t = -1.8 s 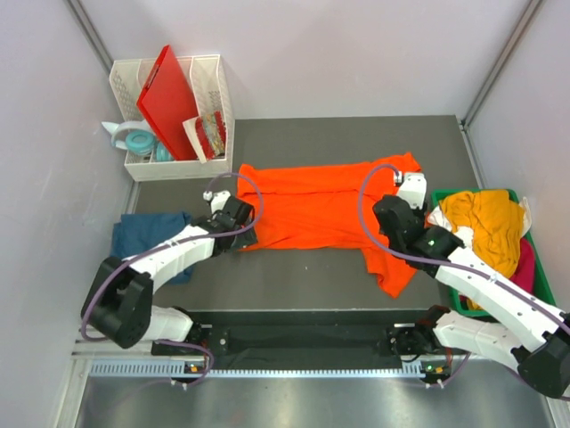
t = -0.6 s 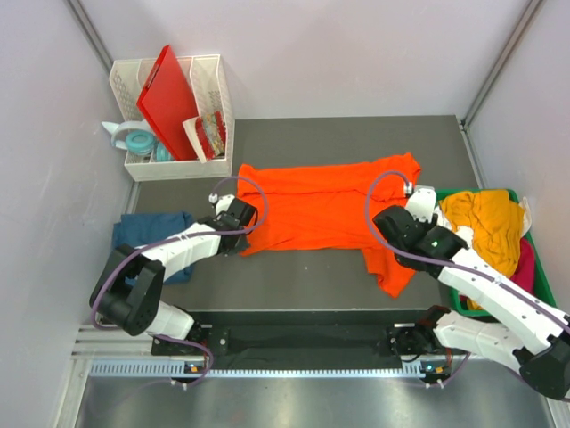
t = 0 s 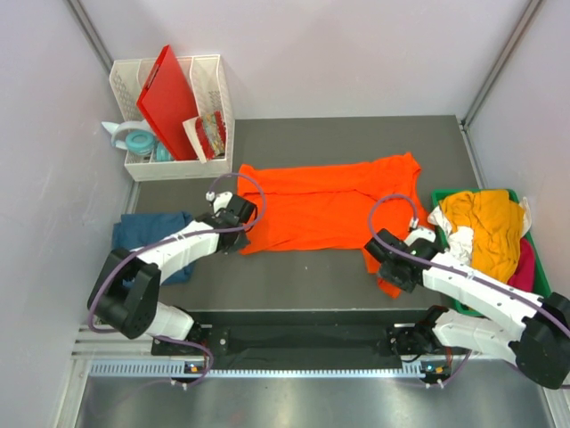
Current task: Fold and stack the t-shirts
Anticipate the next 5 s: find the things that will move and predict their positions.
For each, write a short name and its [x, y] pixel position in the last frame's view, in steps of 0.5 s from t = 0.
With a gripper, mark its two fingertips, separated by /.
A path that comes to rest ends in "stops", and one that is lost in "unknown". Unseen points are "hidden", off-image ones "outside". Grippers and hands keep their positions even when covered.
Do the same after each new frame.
orange t-shirt: [338, 214] [338, 214] [338, 214] [337, 215] [333, 217] [330, 219] [323, 217] [316, 215] [316, 213] [316, 207] [317, 207]
robot's left gripper: [238, 246]/[238, 246] [237, 247]/[237, 247] [235, 246]/[235, 246] [233, 246]/[233, 246] [230, 247]/[230, 247] [222, 249]/[222, 249] [206, 250]/[206, 250] [209, 247]/[209, 247] [207, 237]/[207, 237] [208, 212]/[208, 212] [213, 207]/[213, 207]
robot's right gripper: [388, 275]/[402, 282] [386, 284]/[398, 293] [390, 288]/[403, 299] [393, 291]/[394, 291] [381, 278]/[381, 278] [374, 259]/[374, 259] [413, 244]/[413, 244] [420, 245]/[420, 245] [415, 234]/[415, 234] [419, 211]/[419, 211] [411, 198]/[411, 198]

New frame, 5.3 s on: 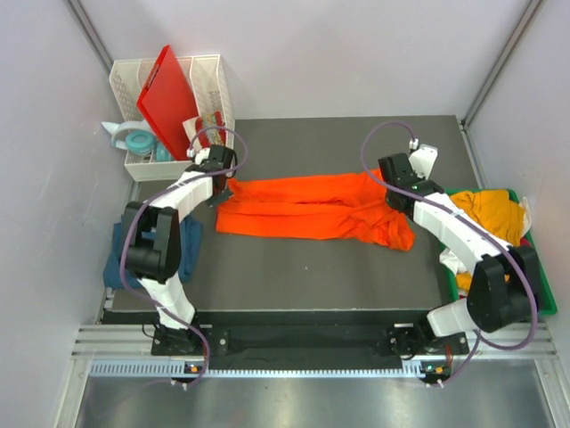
robot's left gripper: [217, 202]/[217, 202] [219, 201]/[219, 201] [218, 199]/[219, 199] [212, 195]/[231, 185] [249, 216]/[263, 210] [249, 222]/[262, 216] stops
robot's right gripper: [410, 196]/[410, 196] [400, 189]/[400, 189] [393, 180]/[393, 180] [380, 162]/[404, 170] [368, 207]/[378, 209] [360, 214]/[373, 218] [356, 203]/[366, 206] [358, 190]/[358, 190] [342, 182]/[355, 184] [357, 189]/[371, 191] [361, 202]/[365, 202]

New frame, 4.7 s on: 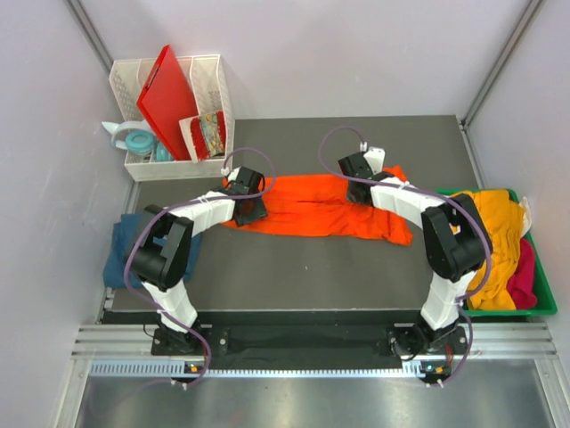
orange t-shirt: [317, 205] [317, 205] [316, 204] [316, 203] [316, 203] [316, 203] [316, 203] [316, 203] [318, 203] [324, 204] [332, 206]
robot's left gripper: [250, 222]/[263, 217] [249, 223]/[263, 217] [250, 223]/[263, 217] [250, 223]/[263, 217] [250, 223]/[263, 217] [249, 223]/[266, 217] [240, 212]/[261, 206] [238, 210]/[255, 206] [252, 209]/[252, 209] [266, 227]/[266, 227] [288, 250]/[288, 250]
robot's right gripper: [358, 197]/[372, 199] [361, 200]/[361, 200] [354, 188]/[355, 188] [349, 182]/[366, 184] [365, 179]/[368, 180] [352, 188]/[365, 190] [372, 162]/[386, 166] [368, 212]/[379, 215] [378, 208]/[389, 213] [377, 201]/[381, 203] [370, 185]/[377, 187]

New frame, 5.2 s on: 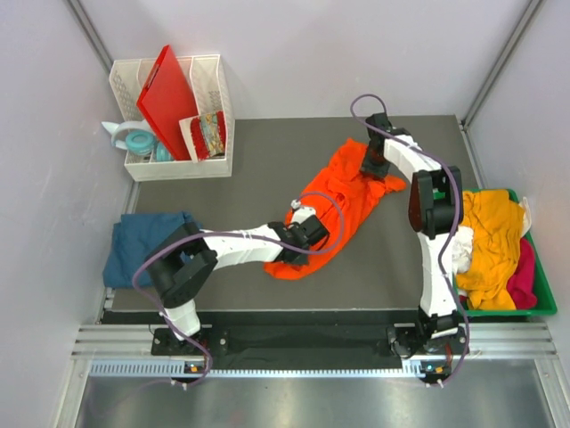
orange t-shirt: [335, 207] [332, 213] [321, 219] [322, 225] [322, 225] [322, 225] [322, 225] [322, 225] [321, 223] [319, 218] [317, 210]
robot's left gripper: [297, 262]/[297, 262] [325, 286]/[325, 286] [331, 289]/[331, 289] [304, 272]/[331, 285] [281, 215]/[306, 215] [286, 202]/[289, 202] [288, 206]/[292, 206] [294, 204]/[298, 203] [294, 194]/[297, 194] [294, 177]/[297, 176] [290, 171]/[297, 168]
robot's right gripper: [366, 177]/[373, 180] [345, 166]/[355, 170] [313, 169]/[323, 171] [358, 142]/[373, 151] [367, 162]/[378, 167] [370, 198]/[375, 199] [358, 207]/[361, 207] [340, 193]/[345, 194] [336, 194]/[341, 195] [329, 173]/[336, 175] [324, 165]/[336, 168]

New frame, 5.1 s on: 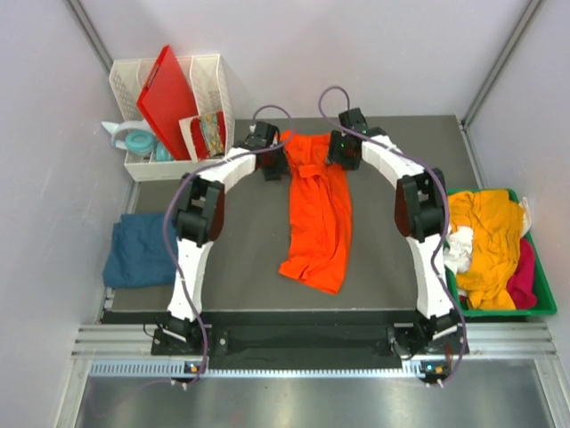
orange t-shirt: [317, 208] [317, 208] [317, 208] [317, 208] [317, 208] [320, 216] stops
robot's left gripper: [280, 177]/[291, 173] [274, 197]/[288, 194] [266, 260]/[282, 258] [266, 263]/[281, 260] [268, 263]/[283, 260] [268, 264]/[283, 262] [272, 269]/[288, 267] [274, 284]/[292, 283] [288, 246]/[303, 244] [312, 224]/[317, 223] [315, 209]/[320, 208]
robot's right gripper: [326, 166]/[340, 169] [338, 183]/[355, 185] [339, 241]/[356, 242] [333, 272]/[350, 272] [336, 286]/[348, 286] [344, 295]/[344, 295] [358, 306]/[362, 307] [343, 290]/[354, 291] [348, 228]/[349, 228] [343, 217]/[343, 217] [339, 209]/[339, 209]

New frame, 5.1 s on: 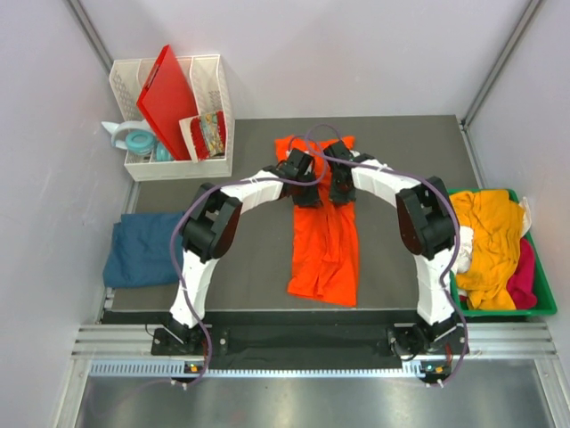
orange t-shirt: [322, 219] [319, 203] [319, 200] [319, 200] [319, 200] [319, 200] [319, 200] [318, 201] [315, 208] [313, 214] [312, 217]
robot's left gripper: [316, 206]/[320, 205] [315, 189]/[320, 187] [286, 195]/[301, 190] [280, 262]/[300, 260] [282, 265]/[301, 263] [293, 271]/[293, 271] [294, 274]/[294, 274] [295, 277]/[295, 277] [288, 286]/[288, 286] [281, 299]/[281, 299] [272, 283]/[290, 284]
robot's right gripper: [338, 205]/[338, 205] [334, 183]/[334, 183] [340, 169]/[353, 172] [347, 229]/[360, 230] [348, 246]/[362, 247] [356, 257]/[369, 259] [347, 274]/[362, 275] [348, 279]/[355, 280] [351, 286]/[351, 286] [346, 296]/[346, 296] [334, 283]/[356, 284]

